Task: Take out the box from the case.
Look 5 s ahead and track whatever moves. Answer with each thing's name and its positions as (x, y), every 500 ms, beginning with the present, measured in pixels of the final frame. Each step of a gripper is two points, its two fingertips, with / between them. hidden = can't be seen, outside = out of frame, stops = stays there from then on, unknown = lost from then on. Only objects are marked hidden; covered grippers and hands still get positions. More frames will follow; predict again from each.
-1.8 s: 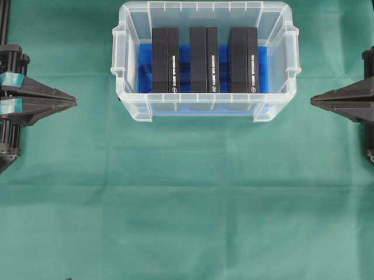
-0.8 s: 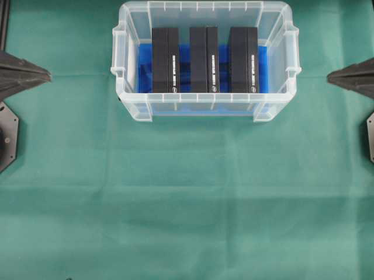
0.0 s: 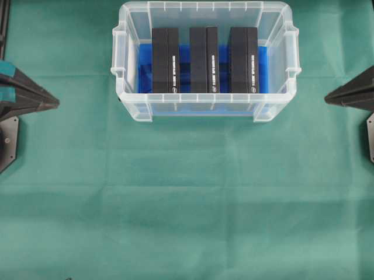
left gripper: (59, 101)/(58, 107) (29, 111)/(27, 114) (23, 108)/(21, 112) (19, 106)/(17, 110) outside outside outside outside outside (22, 68)/(0, 67) (22, 68)/(0, 67)
right gripper: (325, 97)/(326, 102) (363, 107)/(365, 110) (357, 110)/(364, 116) (352, 110)/(366, 116) (345, 99)/(373, 95) (340, 88)/(373, 84) (348, 51)/(373, 47) (341, 50)/(373, 47) (343, 53)/(373, 49) (343, 56)/(373, 51) (341, 56)/(373, 52)

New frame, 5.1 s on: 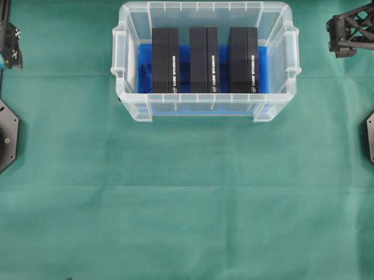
right gripper: (341, 57)/(373, 52) (321, 47)/(373, 43) (264, 45)/(320, 42) (209, 50)/(265, 47) (183, 58)/(240, 54) (183, 58)/(239, 54) (183, 58)/(239, 54) (183, 58)/(239, 54) (182, 60)/(238, 56) (181, 64)/(234, 61) (181, 64)/(233, 60)

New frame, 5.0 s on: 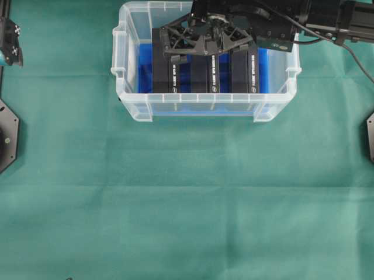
black rectangular box: (204, 62) (204, 62) (204, 62) (204, 62) (204, 62) (205, 57) (206, 48) (208, 40) (213, 33) (216, 28) (216, 27)
right gripper: (181, 64)/(233, 60) (183, 66)/(230, 63) (184, 69)/(228, 66) (185, 71)/(226, 68) (188, 71)/(222, 69) (189, 63)/(222, 61) (188, 49)/(224, 47) (189, 36)/(227, 33) (193, 28)/(233, 25) (195, 23)/(237, 20) (195, 22)/(237, 20)

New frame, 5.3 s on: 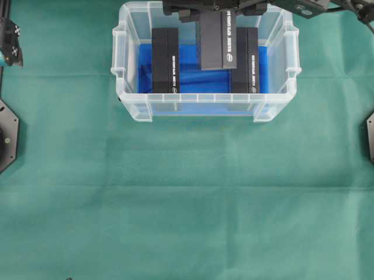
black rectangular box: (216, 27) (216, 73) (216, 120) (219, 155) (224, 182) (221, 191) (216, 197) (213, 197) (211, 194) stops
right gripper: (195, 22)/(237, 19) (195, 71)/(237, 69) (195, 120)/(237, 118) (198, 157)/(240, 154) (203, 186)/(245, 183) (202, 194)/(240, 191) (199, 196)/(233, 194) (197, 195)/(227, 193) (196, 192)/(226, 191) (193, 192)/(228, 191) (188, 192)/(233, 190)

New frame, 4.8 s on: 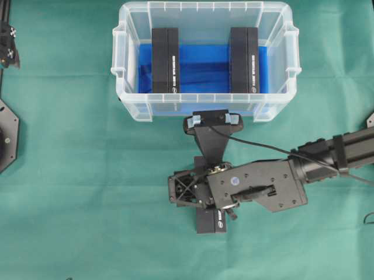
left gripper: (19, 68)/(0, 66) (18, 67)/(0, 66) (18, 67)/(0, 66) (18, 67)/(0, 66) (18, 67)/(0, 65) (18, 67)/(0, 65) (20, 67)/(0, 66) (20, 68)/(0, 67) (20, 68)/(0, 67) (20, 68)/(0, 67) (28, 68)/(0, 67)
right gripper: (190, 192)/(232, 190) (186, 191)/(235, 189) (208, 190)/(261, 187) (229, 189)/(287, 186) (251, 188)/(312, 184) (315, 175)/(371, 172) (339, 163)/(373, 159) (340, 122)/(373, 118) (341, 81)/(373, 77) (341, 54)/(373, 50) (341, 54)/(373, 50)

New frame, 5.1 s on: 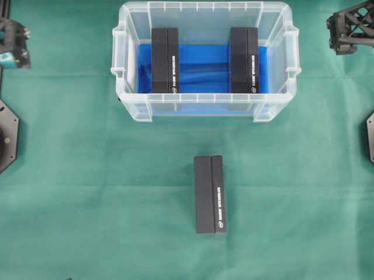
left gripper: (29, 68)/(0, 66) (84, 58)/(41, 57) (139, 49)/(82, 48) (163, 46)/(103, 45) (178, 45)/(118, 44) (188, 46)/(128, 44) (189, 47)/(129, 45) (188, 51)/(130, 50) (188, 62)/(132, 60) (188, 68)/(136, 67) (188, 70)/(139, 68)

